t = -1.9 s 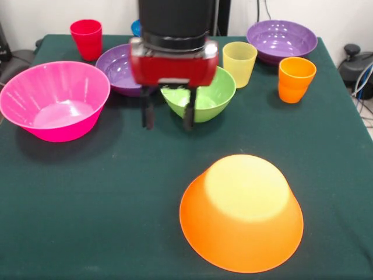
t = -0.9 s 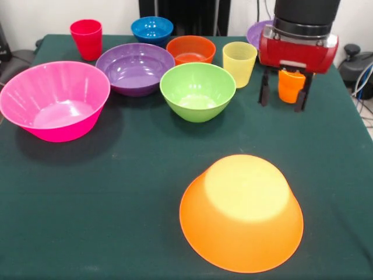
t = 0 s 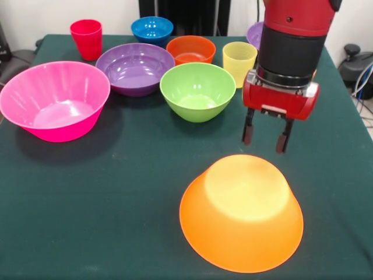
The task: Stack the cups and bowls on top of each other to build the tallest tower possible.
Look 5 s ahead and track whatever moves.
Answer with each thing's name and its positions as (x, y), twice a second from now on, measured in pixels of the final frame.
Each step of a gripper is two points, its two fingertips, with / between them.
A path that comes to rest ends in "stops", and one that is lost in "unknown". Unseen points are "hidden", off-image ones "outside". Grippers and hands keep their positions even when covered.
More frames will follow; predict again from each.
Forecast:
large orange bowl: (241, 214) (241, 214) (241, 214) (240, 215) (239, 216) (238, 220) (233, 222) (227, 219) (220, 217) (210, 221) (203, 225)
gripper: (277, 151)/(253, 144) (289, 168)/(263, 160) (291, 182)/(264, 173) (279, 188)/(253, 178) (277, 189)/(252, 178) (277, 193)/(251, 183) (271, 196)/(246, 185) (264, 192)/(239, 180) (256, 188)/(233, 176) (248, 192)/(224, 179) (239, 201)/(214, 188)

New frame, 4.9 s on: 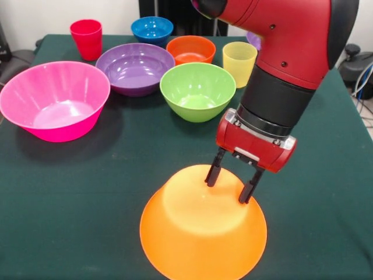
large orange bowl: (203, 225) (199, 225) (195, 224) (187, 220) (181, 215) stops
gripper: (239, 201)/(214, 188) (236, 200)/(212, 187) (231, 200)/(207, 186) (218, 190)/(195, 177) (191, 171)/(172, 159) (191, 159)/(173, 149) (205, 152)/(185, 143) (191, 127)/(171, 119) (185, 106)/(165, 98) (195, 99)/(176, 92) (214, 90)/(194, 83)

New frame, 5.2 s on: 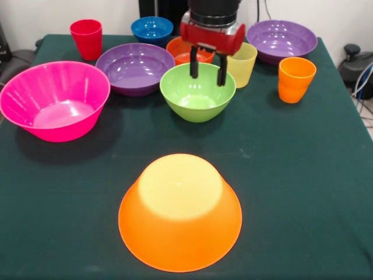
gripper: (222, 82)/(202, 75) (225, 70)/(206, 64) (188, 78)/(170, 71) (145, 94)/(129, 85) (126, 115)/(111, 106) (114, 129)/(99, 120) (99, 131)/(84, 122) (100, 129)/(84, 120) (84, 126)/(69, 117) (65, 117)/(51, 108) (75, 117)/(61, 109)

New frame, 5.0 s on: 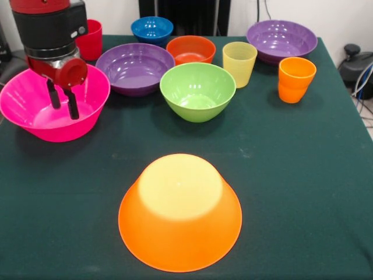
large pink bowl: (55, 101) (53, 105) (53, 105) (53, 105) (53, 105) (71, 93) (62, 100) (63, 99) (60, 103) (64, 114) (71, 116)
gripper: (72, 117)/(59, 109) (84, 118)/(71, 110) (93, 116)/(79, 109) (97, 112)/(82, 106) (109, 118)/(94, 112) (120, 127)/(108, 123) (115, 127)/(112, 126) (115, 127)/(112, 126) (112, 126)/(109, 125) (110, 123)/(109, 123) (120, 123)/(119, 123)

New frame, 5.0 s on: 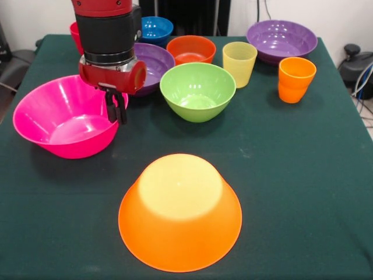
large pink bowl: (71, 116) (69, 116) (63, 118) (68, 121) (69, 121) (75, 122) (80, 119) (75, 124) (66, 123) (59, 121) (72, 107)
gripper: (120, 123)/(120, 123) (116, 120)/(116, 120) (102, 108)/(102, 108) (108, 107)/(108, 107) (112, 111)/(112, 111) (135, 131)/(135, 131) (148, 139)/(130, 135) (139, 137)/(120, 131) (122, 132)/(118, 130) (111, 124)/(110, 124) (124, 110)/(124, 110)

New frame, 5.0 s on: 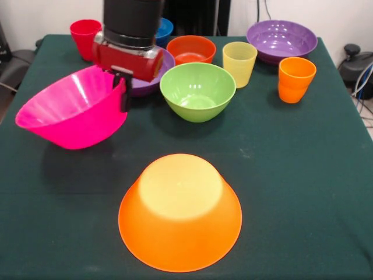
large pink bowl: (72, 107) (111, 106) (138, 109) (145, 116) (140, 130) (151, 129) (170, 131) (182, 142) (177, 144) (167, 139) (167, 147)
gripper: (124, 110)/(124, 110) (162, 114)/(162, 114) (195, 126)/(195, 126) (205, 142)/(205, 142) (196, 156)/(196, 156) (202, 156)/(202, 156) (225, 158)/(225, 158) (238, 170)/(238, 170) (230, 178)/(230, 178) (216, 175)/(216, 175) (214, 182)/(214, 182)

